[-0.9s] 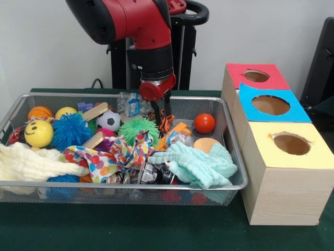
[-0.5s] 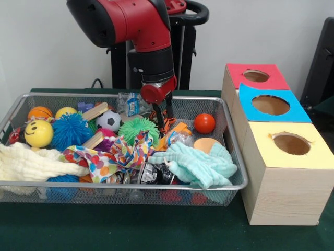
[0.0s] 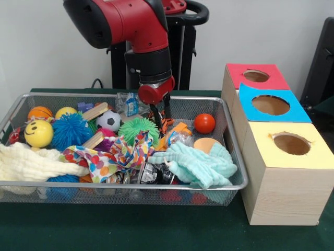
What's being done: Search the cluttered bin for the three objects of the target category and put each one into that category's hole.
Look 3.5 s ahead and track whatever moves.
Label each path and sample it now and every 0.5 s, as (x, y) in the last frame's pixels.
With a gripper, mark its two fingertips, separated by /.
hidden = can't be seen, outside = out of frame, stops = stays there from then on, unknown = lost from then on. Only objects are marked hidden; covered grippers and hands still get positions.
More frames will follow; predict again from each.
orange and black striped toy tiger: (161, 121) (159, 120) (159, 120) (159, 120) (158, 121) (159, 120) (160, 120) (155, 117)
gripper: (169, 119)/(163, 125) (166, 119)/(159, 125) (166, 119)/(159, 125) (166, 119)/(159, 126) (164, 121)/(163, 122) (166, 121)/(166, 121) (166, 121)/(166, 121) (161, 116)/(161, 116)

